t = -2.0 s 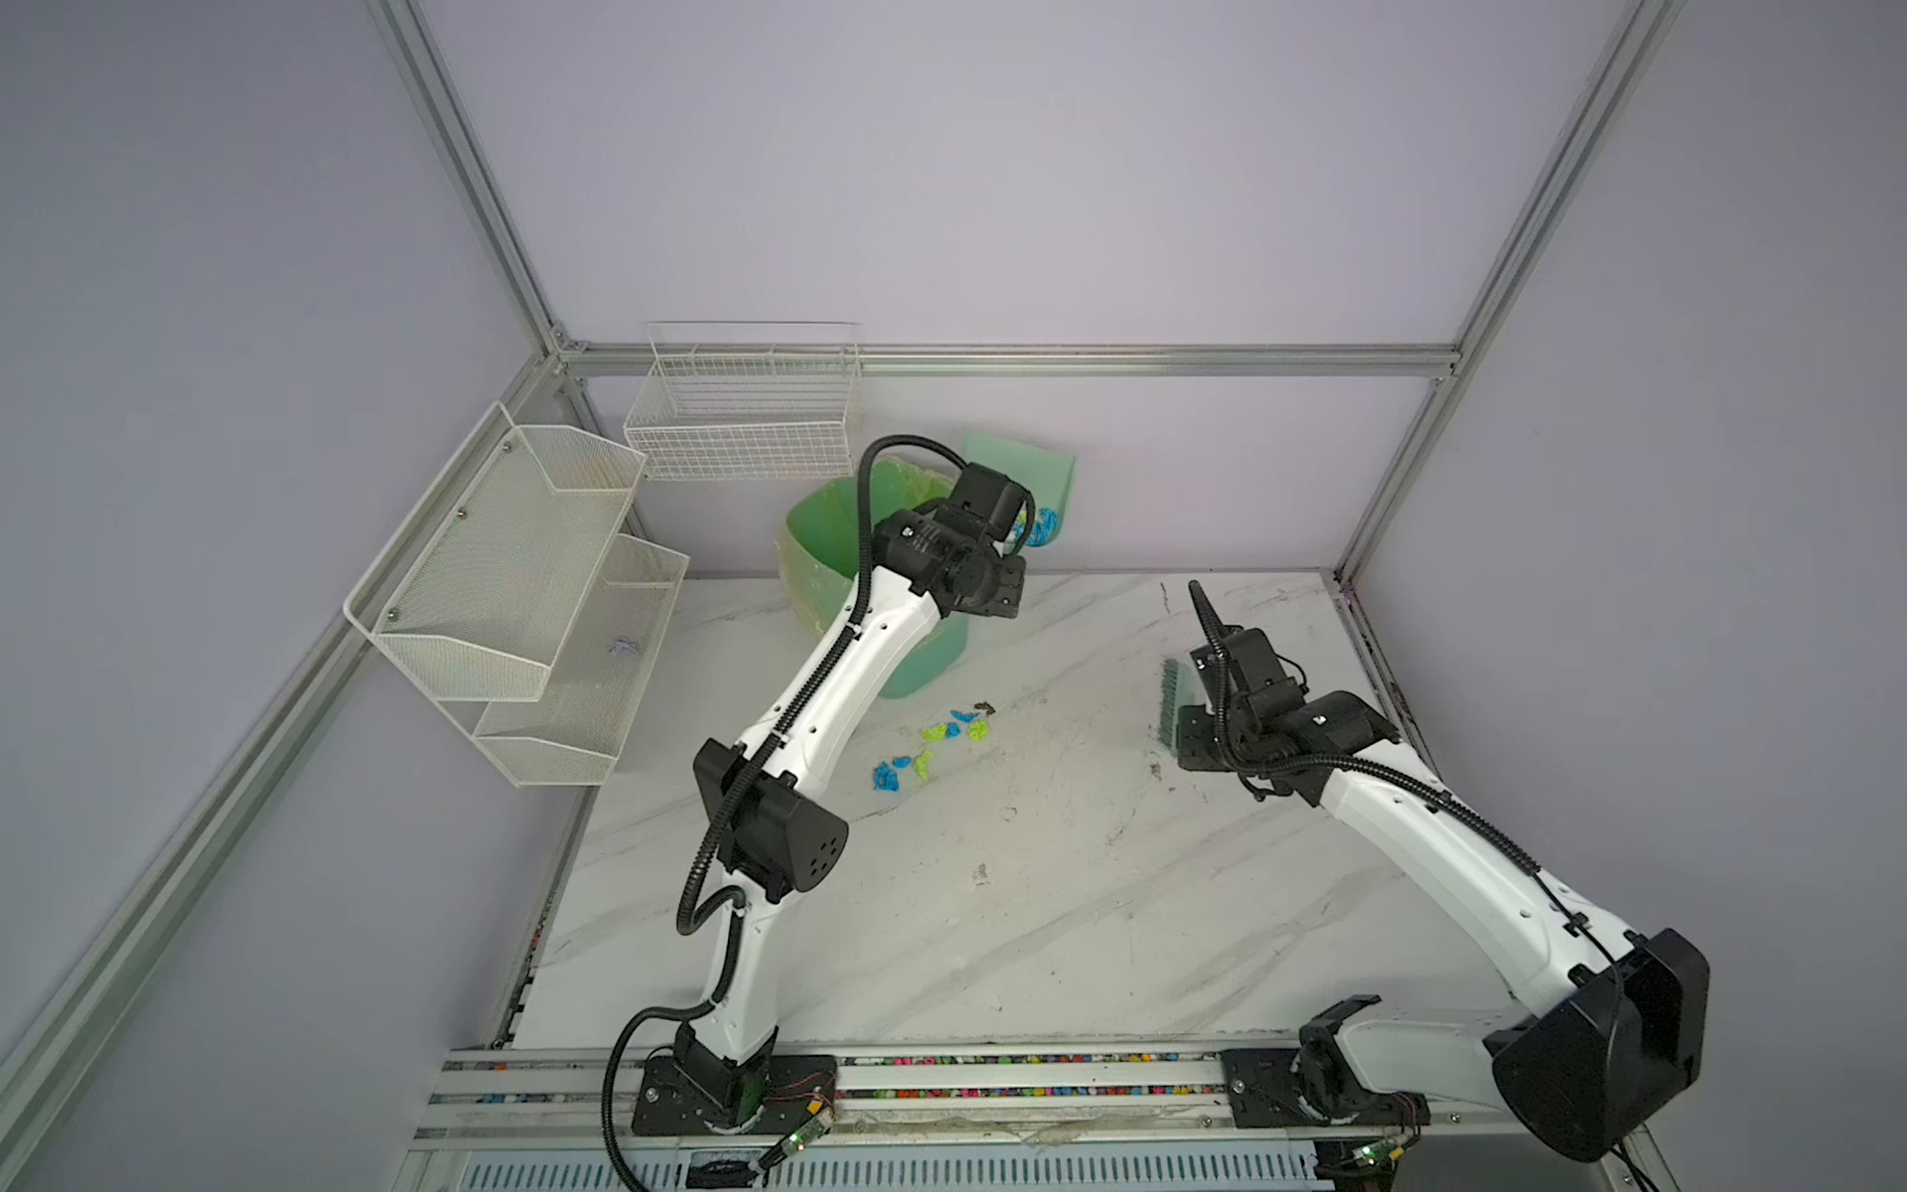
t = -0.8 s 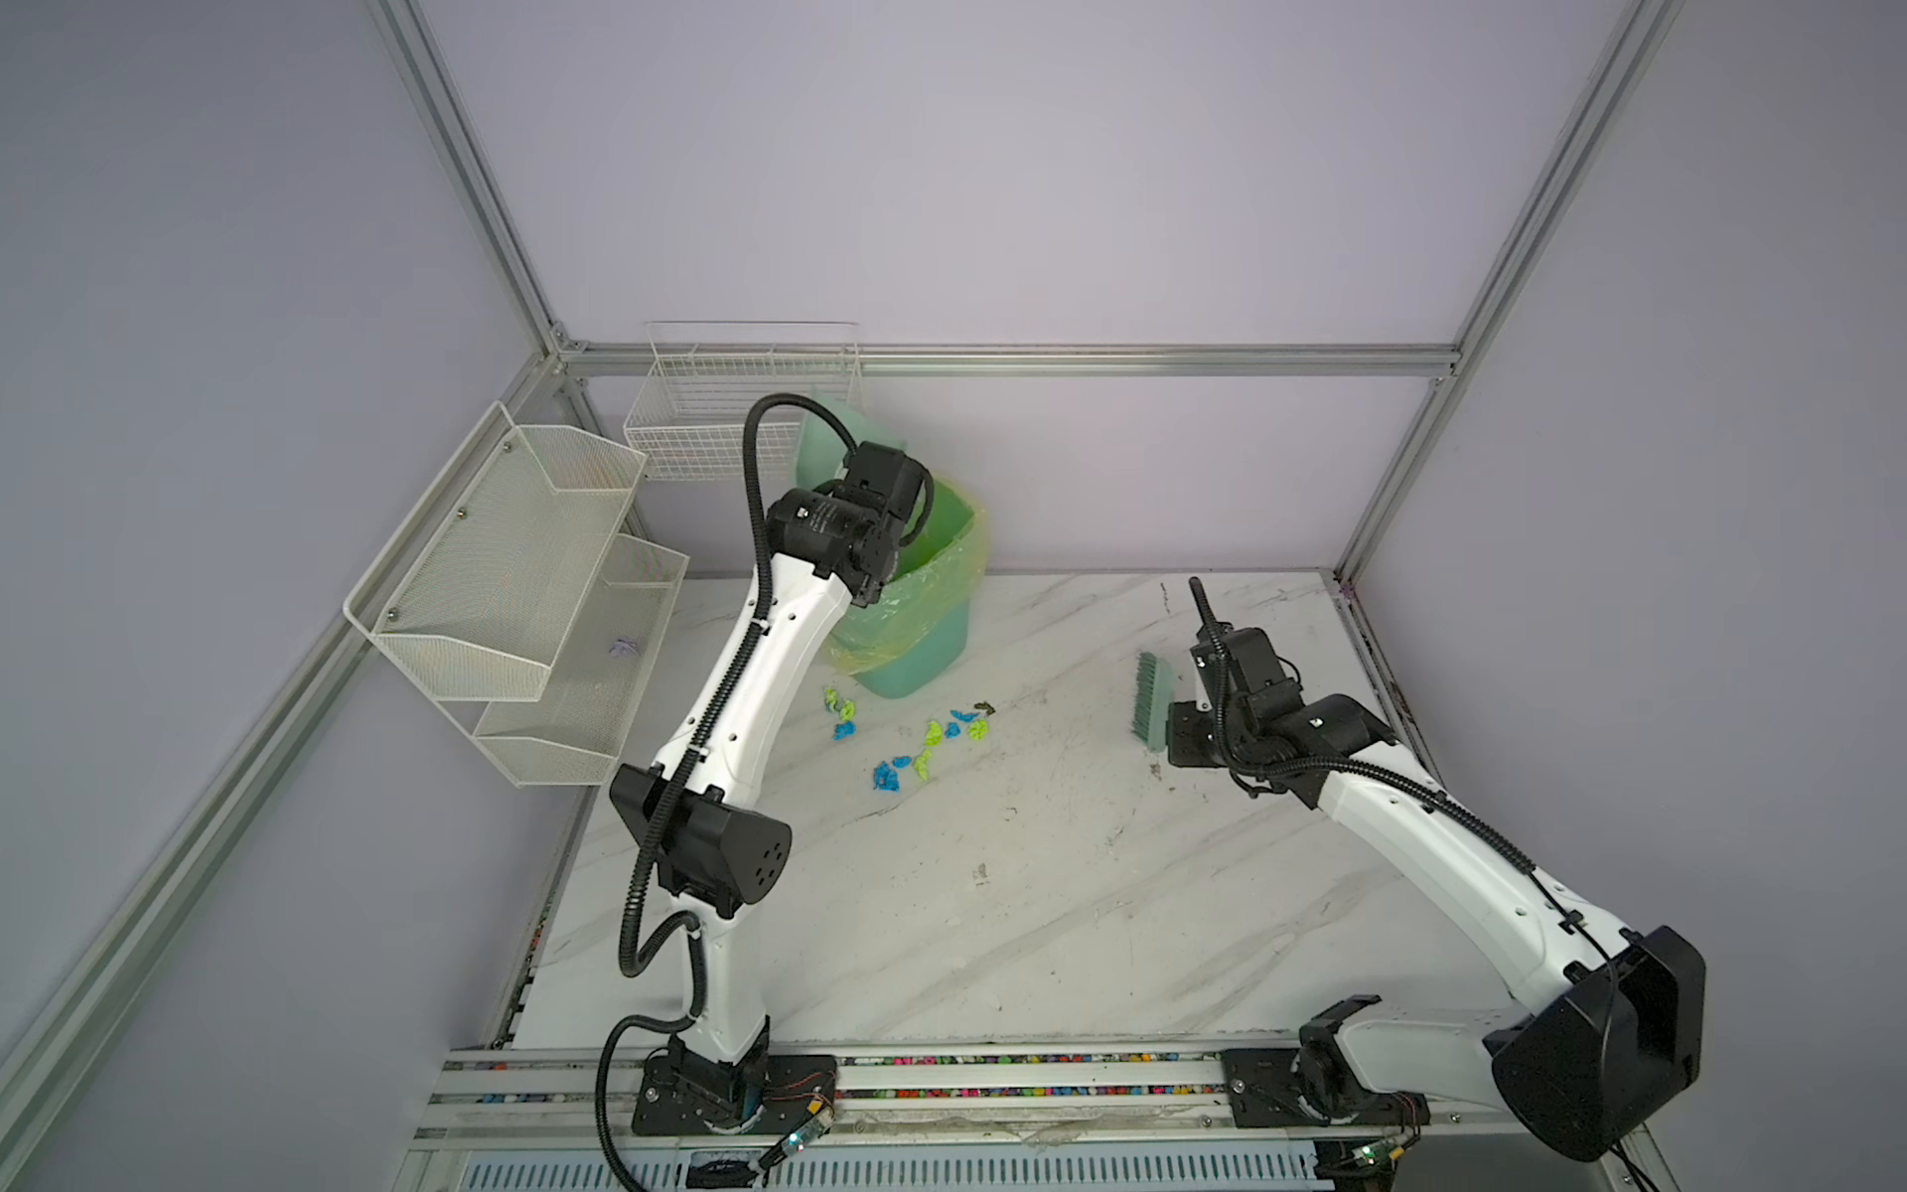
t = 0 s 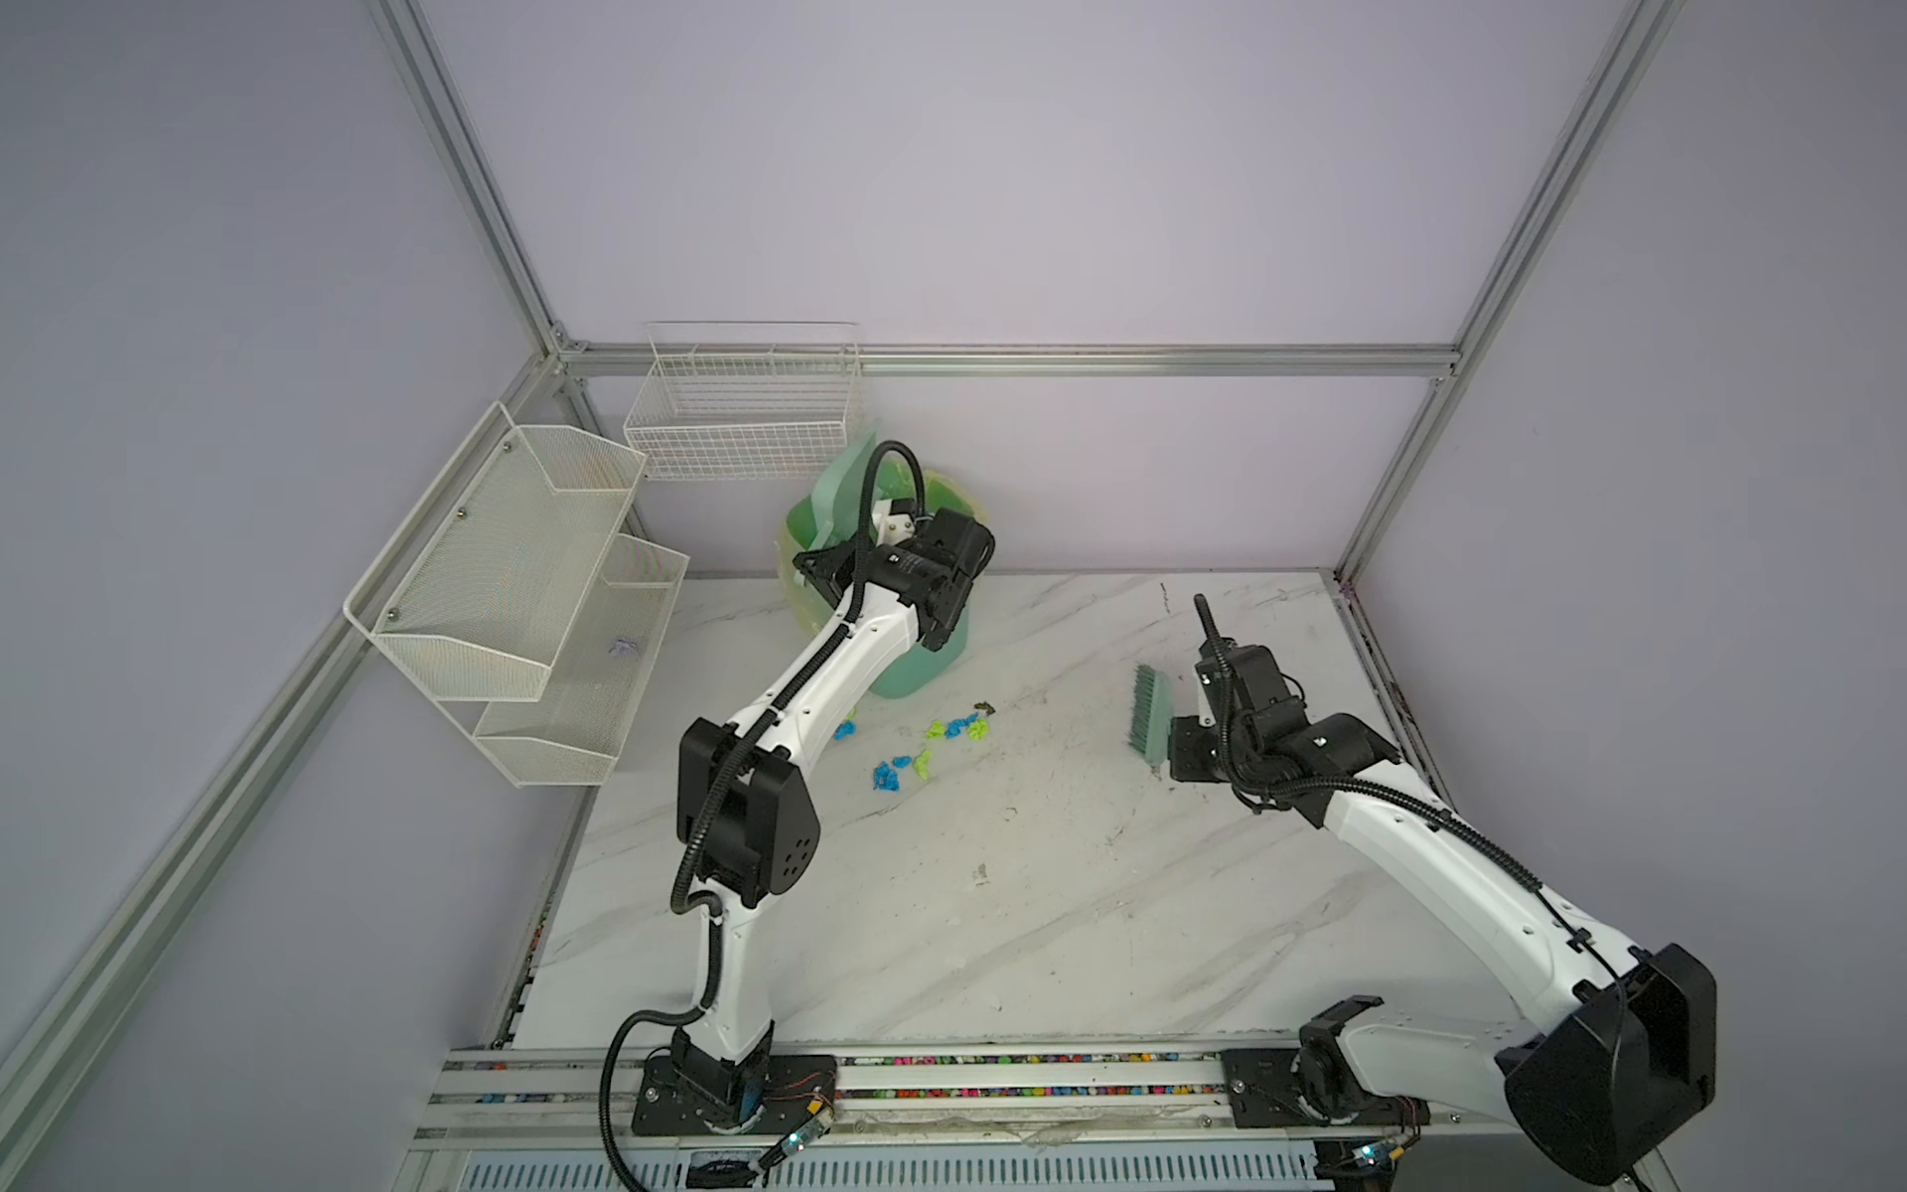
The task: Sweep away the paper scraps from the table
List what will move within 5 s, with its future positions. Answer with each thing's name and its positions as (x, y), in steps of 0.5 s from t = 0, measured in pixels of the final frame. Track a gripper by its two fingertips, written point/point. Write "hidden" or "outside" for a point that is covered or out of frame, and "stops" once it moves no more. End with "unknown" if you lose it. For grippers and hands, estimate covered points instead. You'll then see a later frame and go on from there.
green dustpan: (849, 501) (852, 504) (855, 481) (873, 513) (883, 549) (896, 595) (911, 635) (919, 647) (933, 664) (950, 706) (968, 754)
green hand brush: (1159, 718) (1159, 718) (1137, 713) (1089, 694) (1027, 676) (987, 683) (962, 695) (982, 707) (1048, 716) (1077, 704) (1093, 685)
green paper scrap: (933, 733) (933, 733) (933, 733) (933, 733) (933, 733) (933, 733) (933, 733) hidden (1007, 751) (1022, 758) (1040, 766)
blue paper scrap: (953, 727) (953, 727) (953, 727) (953, 727) (953, 727) (953, 727) (953, 727) hidden (1019, 739) (1030, 746) (1043, 754)
blue paper scrap: (965, 715) (965, 715) (965, 715) (965, 715) (965, 715) (965, 715) hidden hidden (1022, 721) stops
green paper scrap: (980, 730) (980, 730) (980, 730) (980, 730) (980, 730) (980, 730) (980, 730) hidden hidden hidden (1046, 733)
robot's left gripper: (801, 558)/(802, 558) (811, 568)/(812, 568) (828, 581)/(828, 581) (831, 607)/(832, 607) (839, 658)/(840, 658) (853, 690)/(854, 690) (869, 736)/(870, 736) (874, 749)/(875, 749) (886, 760)/(887, 761) (894, 790)/(895, 791) (909, 832)/(909, 832)
robot's right gripper: (1180, 744)/(1189, 744) (1179, 744)/(1187, 745) (1164, 736)/(1171, 736) (1126, 714)/(1133, 715) (1056, 701)/(1063, 702) (1009, 697)/(1016, 698) (990, 709)/(995, 711) (1007, 730)/(1013, 731) (1082, 735)/(1087, 738) (1102, 721)/(1108, 724) (1121, 711)/(1127, 713)

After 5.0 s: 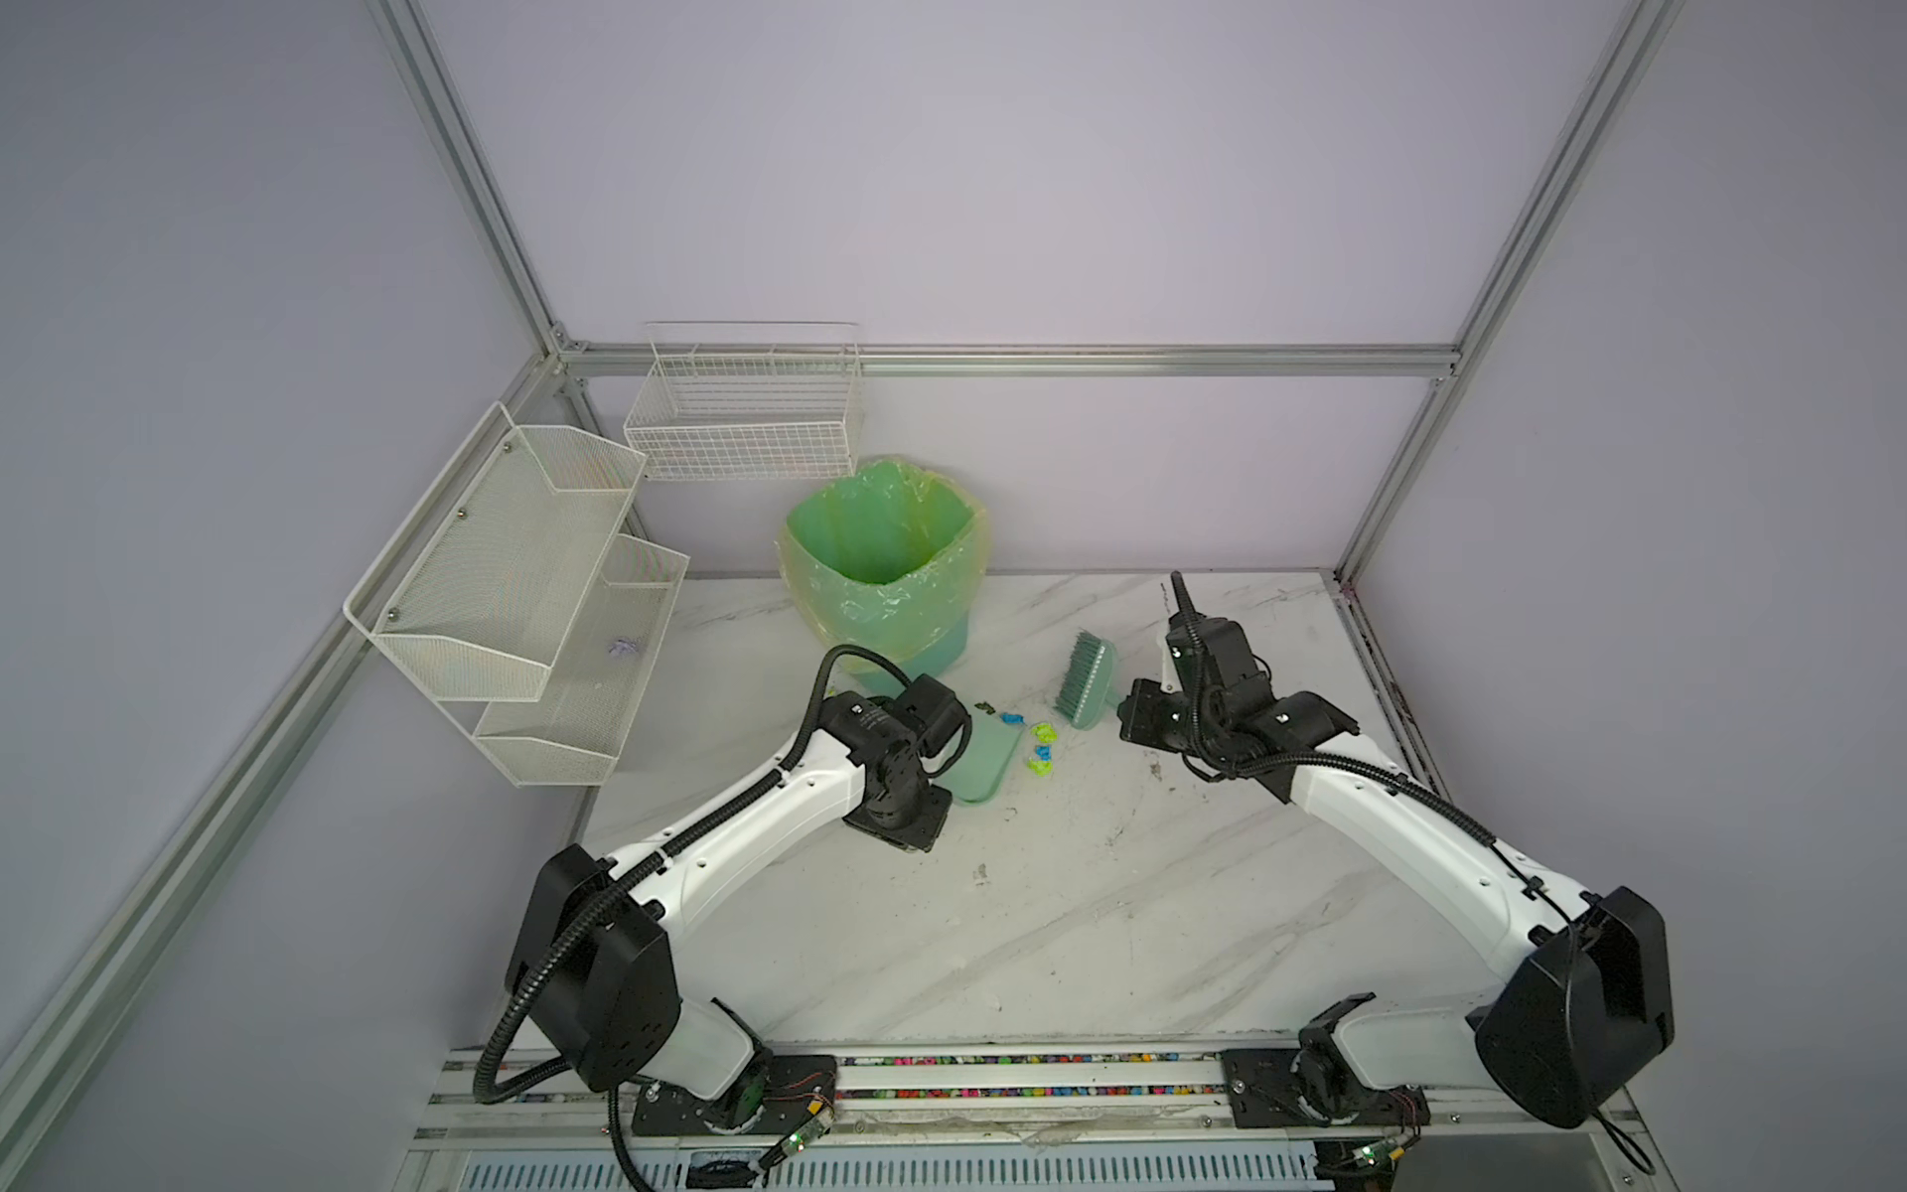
green dustpan: (968, 754) (986, 799) (993, 826) (1001, 836) (1012, 827) (1005, 806) (1003, 796) stops
green hand brush: (1093, 685) (1106, 683) (1090, 662) (1073, 659) (1070, 688) (1050, 715) (1044, 704) (1037, 658) (1020, 659) (1014, 704) (1023, 721)
blue paper scrap: (1043, 754) (1043, 754) (1043, 754) (1043, 754) (1043, 754) (1029, 762) (1018, 766) (1016, 766) (1016, 761) (1011, 779) (1007, 793)
blue paper scrap: (1013, 718) (1013, 718) (1015, 715) (1016, 712) (1016, 712) hidden (1016, 712) (1016, 712) (1016, 712) (1013, 751) (1010, 781)
green paper scrap: (1046, 733) (1046, 733) (1046, 733) (1046, 733) (1044, 735) (1019, 746) (1003, 757) (999, 762) (998, 758) (1010, 772) (1021, 785)
robot's left gripper: (909, 832)/(909, 832) (923, 877)/(924, 878) (933, 900)/(934, 901) (937, 906)/(938, 907) (956, 887)/(957, 887) (954, 864)/(954, 864) (951, 856)/(952, 857) stops
robot's right gripper: (1121, 711)/(1127, 713) (1126, 710)/(1134, 711) (1117, 692)/(1124, 691) (1094, 678)/(1100, 677) (1096, 712)/(1102, 711) (1081, 737)/(1088, 735) (1073, 743)/(1079, 741) (1064, 672)/(1071, 670) (1049, 672)/(1056, 670) (1059, 721)/(1064, 718) (1059, 735)/(1066, 732)

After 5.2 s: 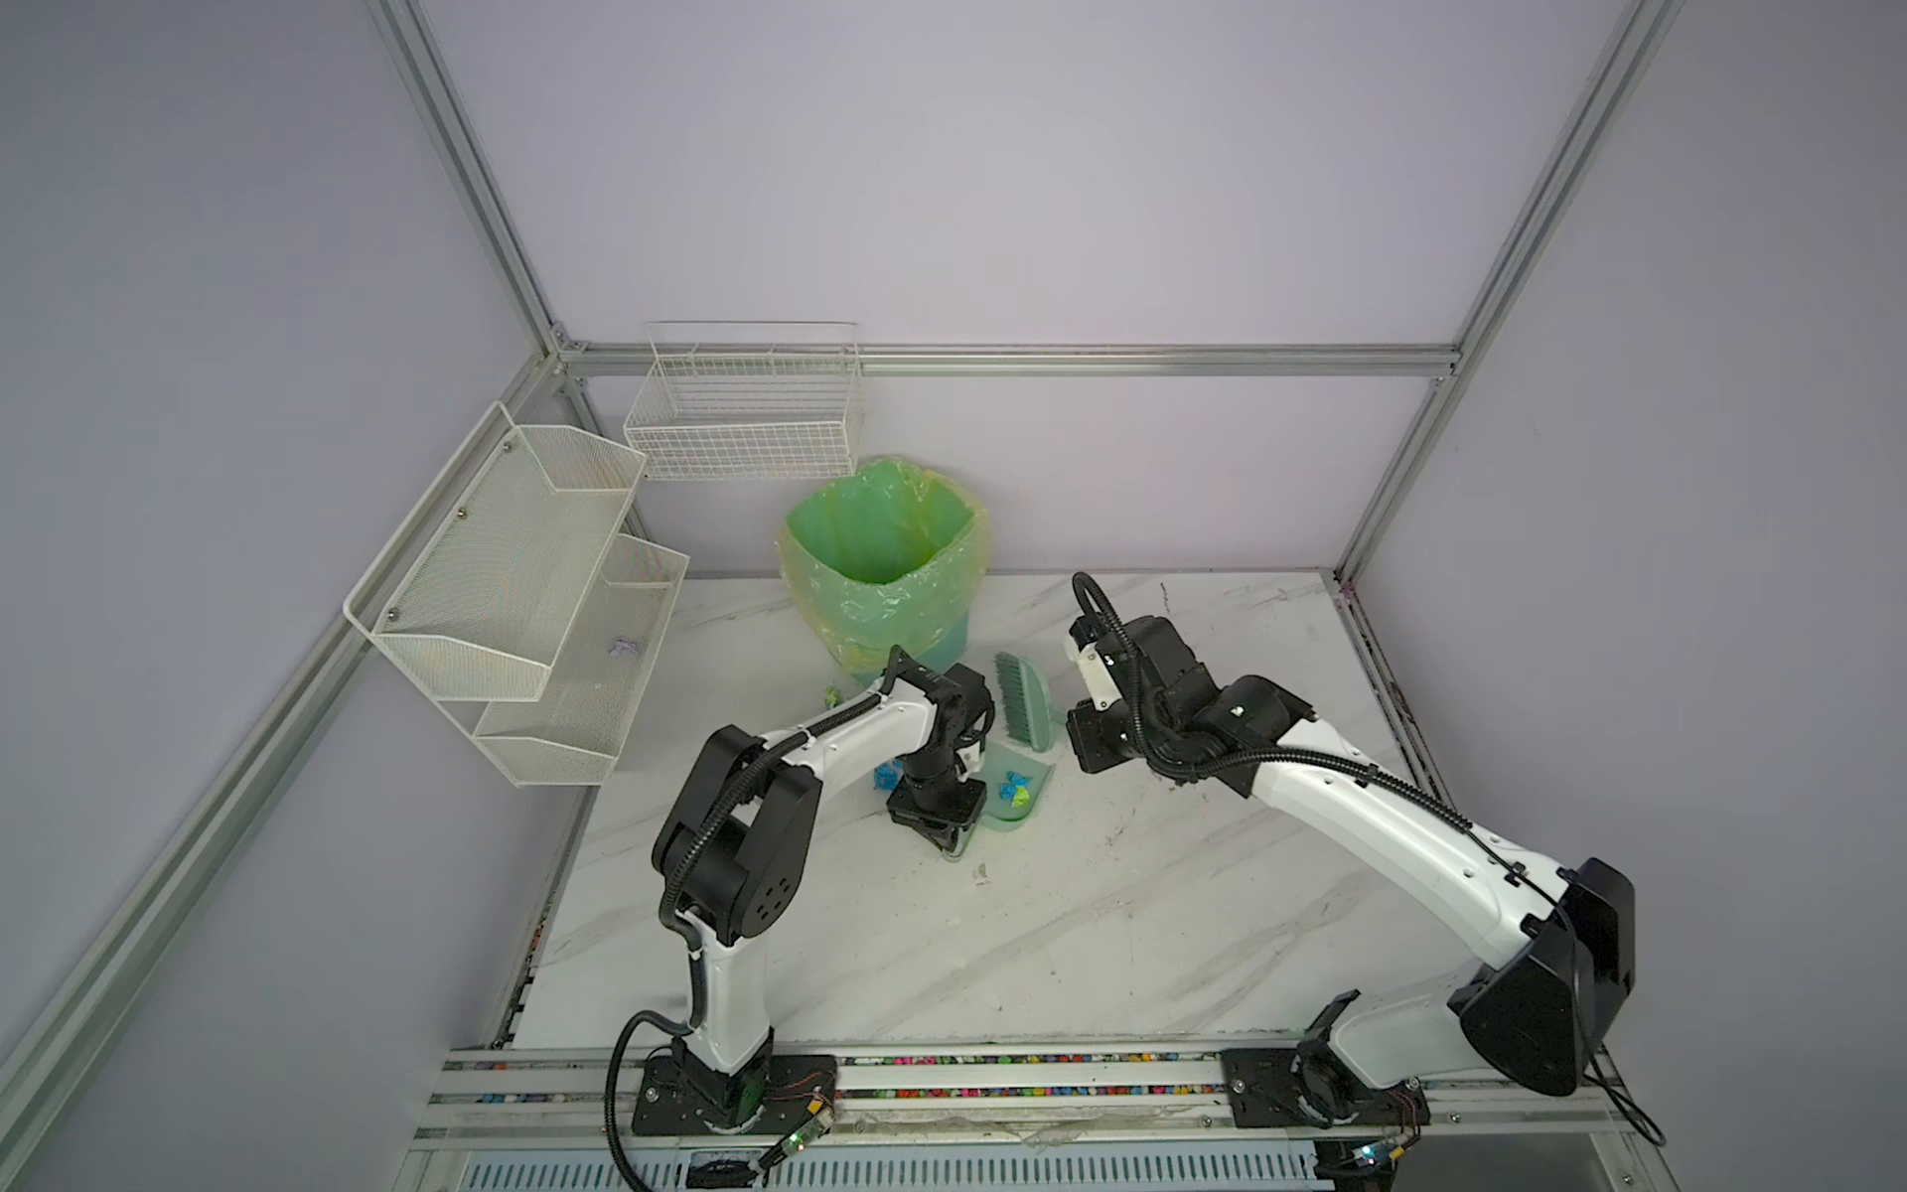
green dustpan: (1001, 790) (1001, 790) (1001, 778) (1014, 701) (1019, 617) (1028, 557) (936, 492) (869, 480) (819, 474) (830, 492) (852, 482)
green hand brush: (1034, 706) (1025, 748) (1049, 715) (1130, 664) (1135, 673) (1135, 685) (1126, 688) stops
green paper scrap: (1019, 799) (1019, 799) (1016, 796) (1026, 729) (1034, 650) (1043, 596) (962, 524) hidden hidden (825, 521) hidden
blue paper scrap: (1007, 793) (1007, 796) (1001, 796) (1009, 730) (1016, 653) (1022, 599) (942, 530) hidden hidden hidden hidden
blue paper scrap: (1010, 781) (1007, 787) (995, 796) (1002, 730) (1004, 653) (1010, 599) (927, 533) hidden hidden hidden hidden
green paper scrap: (1022, 787) (1022, 793) (1016, 790) (1027, 723) (1037, 644) (1043, 587) (962, 519) hidden hidden hidden hidden
robot's left gripper: (950, 849)/(951, 849) (953, 845)/(953, 845) (955, 833)/(956, 833) (960, 781)/(961, 781) (969, 699)/(970, 699) (973, 644)/(974, 644) (902, 584)/(903, 584) (829, 560)/(830, 560) (785, 575)/(785, 575) (783, 556)/(783, 557) (795, 536)/(796, 537)
robot's right gripper: (1069, 730)/(1076, 727) (1061, 762)/(1068, 760) (1085, 741)/(1093, 740) (1156, 688)/(1164, 689) (1158, 702)/(1166, 703) (1155, 713)/(1163, 713) (1148, 714)/(1156, 715) stops

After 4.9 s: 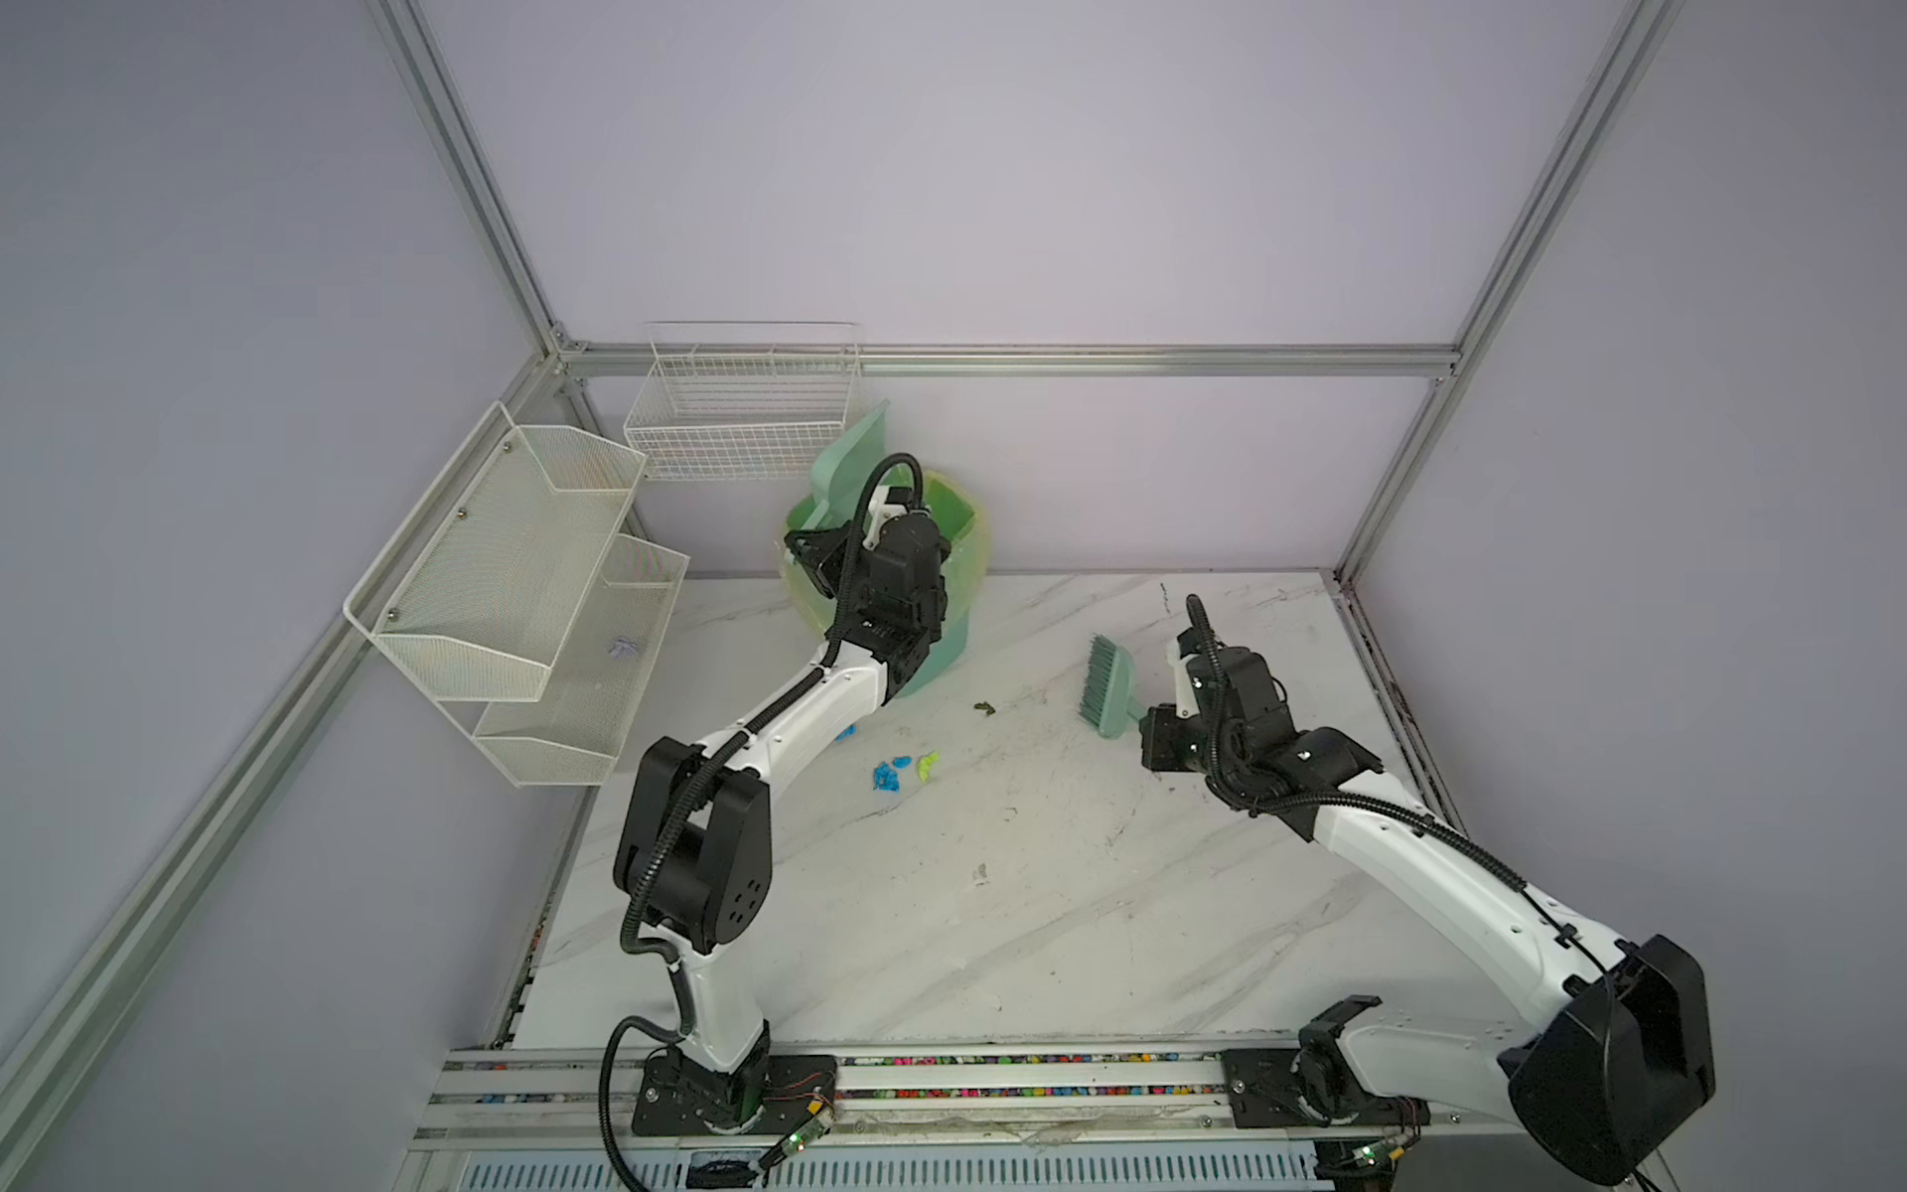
green dustpan: (846, 483) (873, 480) (888, 521) (897, 568) (888, 622) (887, 647) (891, 665) (899, 686) (919, 729) (944, 772) (963, 813)
green hand brush: (1114, 694) (1111, 694) (1072, 694) (1022, 701) (951, 724) (909, 751) (913, 770) (992, 751) (1038, 732) (1069, 707) (1081, 697)
blue paper scrap clump: (885, 778) (885, 778) (885, 778) (885, 778) (885, 778) hidden hidden hidden hidden (1010, 766) (1010, 766)
blue paper scrap: (900, 760) (900, 760) (900, 760) (900, 760) (900, 760) hidden hidden hidden hidden (1007, 733) (1007, 733)
green paper scrap: (921, 766) (921, 766) (921, 766) (921, 766) (921, 766) hidden hidden hidden hidden (1019, 751) (1019, 751)
robot's left gripper: (792, 534)/(792, 535) (820, 548)/(820, 549) (849, 578)/(850, 578) (852, 681)/(853, 681) (842, 725)/(843, 726) (837, 753)/(838, 753) (836, 768)/(837, 768) (842, 783)/(843, 784) (855, 814)/(856, 815) (889, 850)/(890, 850) (912, 896)/(913, 896)
robot's right gripper: (1143, 725)/(1150, 726) (1140, 725)/(1148, 725) (1120, 723)/(1126, 724) (1052, 732)/(1058, 732) (985, 734)/(991, 735) (940, 764)/(946, 765) (944, 779)/(949, 781) (1034, 769)/(1040, 772) (1069, 732)/(1074, 735) (1104, 715)/(1110, 717) (1109, 723)/(1116, 723)

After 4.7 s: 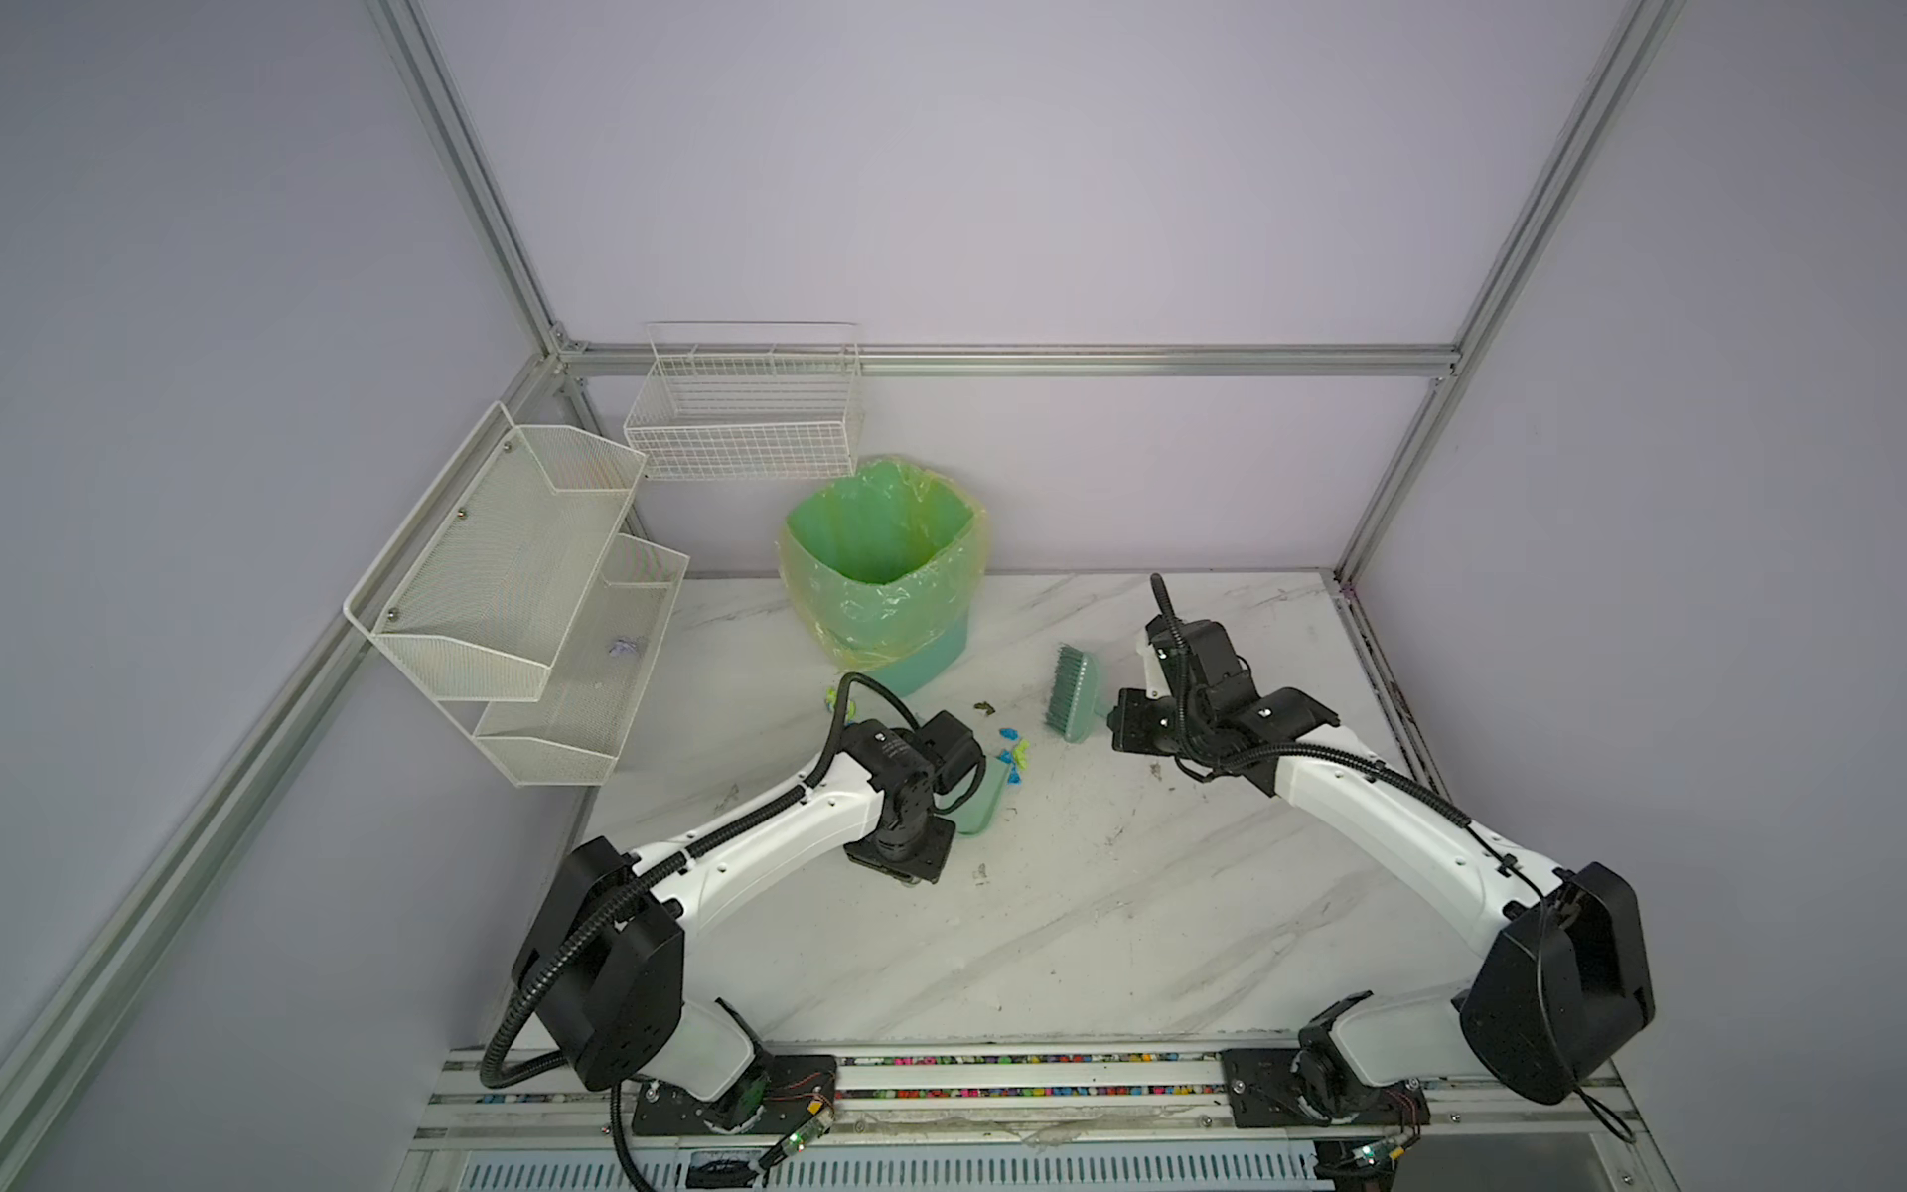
green dustpan: (953, 790) (969, 829) (978, 853) (973, 839) (972, 827) (970, 821) (969, 817) (965, 811) (966, 798) (968, 779) (975, 747)
green hand brush: (1082, 697) (1080, 697) (1075, 699) (1046, 714) (1005, 736) (994, 726) (1007, 697) (992, 742) (1013, 736) (1048, 709) (1080, 685)
blue paper scrap clump: (1010, 766) (1010, 766) (1010, 766) (1001, 785) (986, 816) (979, 827) (978, 823) (977, 817) (977, 815) (972, 799) (978, 771)
blue paper scrap: (1007, 733) (1007, 733) (1007, 733) hidden hidden hidden (986, 736) (983, 805) (977, 807) (967, 793) (969, 765)
green paper scrap: (1019, 751) (1019, 751) (1019, 751) (1007, 769) (986, 799) (977, 809) (977, 805) (971, 808) (972, 808) (974, 795) (978, 768)
robot's left gripper: (906, 867)/(907, 867) (916, 911)/(917, 911) (921, 925)/(922, 925) (918, 909)/(919, 909) (923, 890)/(924, 891) (922, 888)/(923, 888) (920, 884)/(921, 884) (922, 875)/(923, 876) (922, 869)/(923, 869) (916, 849)/(916, 849) (923, 823)/(924, 823)
robot's right gripper: (1110, 721)/(1116, 722) (1107, 724)/(1114, 724) (1101, 717)/(1108, 716) (1079, 730)/(1085, 729) (1039, 775)/(1046, 773) (1041, 708)/(1048, 706) (1038, 707)/(1044, 705) (1032, 759)/(1038, 757) (1047, 764)/(1053, 762) (1078, 741)/(1085, 741) (1107, 718)/(1115, 718)

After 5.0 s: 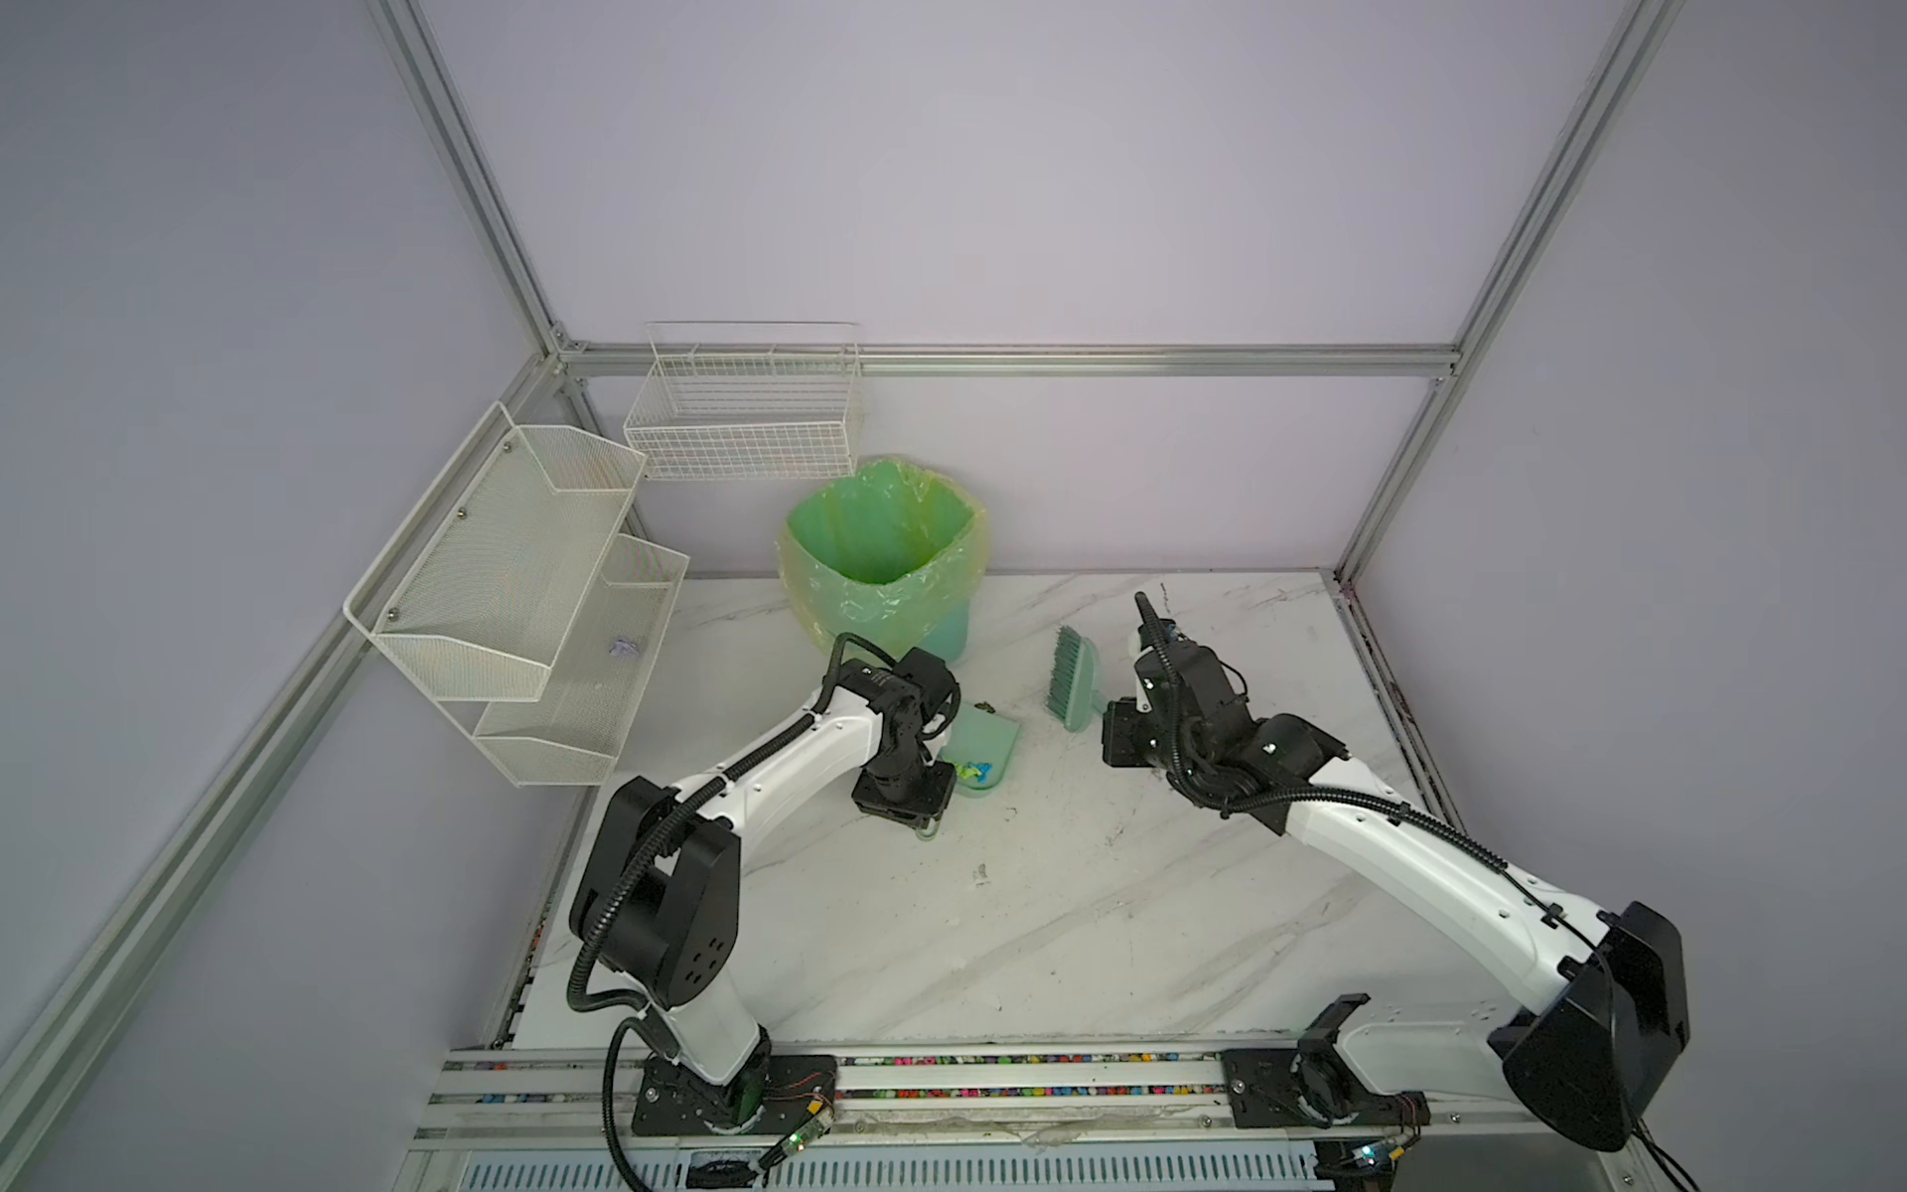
green dustpan: (974, 751) (986, 695) (998, 623) (1010, 545) (950, 507) (874, 479) (817, 476) (822, 493) (822, 500) (824, 494) (809, 576)
green hand brush: (1079, 685) (1097, 685) (1104, 696) (1105, 711) (1099, 715) (1094, 717) (1091, 715) (1079, 715) (1076, 715) (1057, 716) (1003, 720)
blue paper scrap clump: (977, 775) (989, 725) (1004, 656) (1021, 578) (966, 538) (901, 513) hidden hidden hidden hidden hidden
blue paper scrap: (968, 769) (975, 719) (984, 650) (993, 572) (943, 538) hidden hidden hidden hidden hidden hidden
green paper scrap: (977, 772) (987, 722) (998, 653) (1010, 575) (956, 541) hidden hidden hidden hidden hidden hidden
robot's left gripper: (923, 823)/(924, 823) (934, 784)/(935, 785) (959, 718)/(960, 718) (982, 633)/(983, 633) (929, 595)/(930, 595) (844, 574)/(845, 574) (783, 579)/(784, 580) (775, 561)/(775, 561) (779, 570)/(780, 571) (787, 598)/(788, 598) (786, 691)/(787, 691)
robot's right gripper: (1106, 719)/(1114, 719) (1125, 715)/(1133, 716) (1131, 732)/(1138, 732) (1130, 743)/(1138, 744) (1121, 745)/(1128, 745) (1118, 748)/(1125, 748) (1117, 746)/(1124, 746) (1108, 744)/(1116, 745) (1105, 746)/(1112, 746) (1091, 742)/(1098, 742) (1047, 751)/(1053, 752)

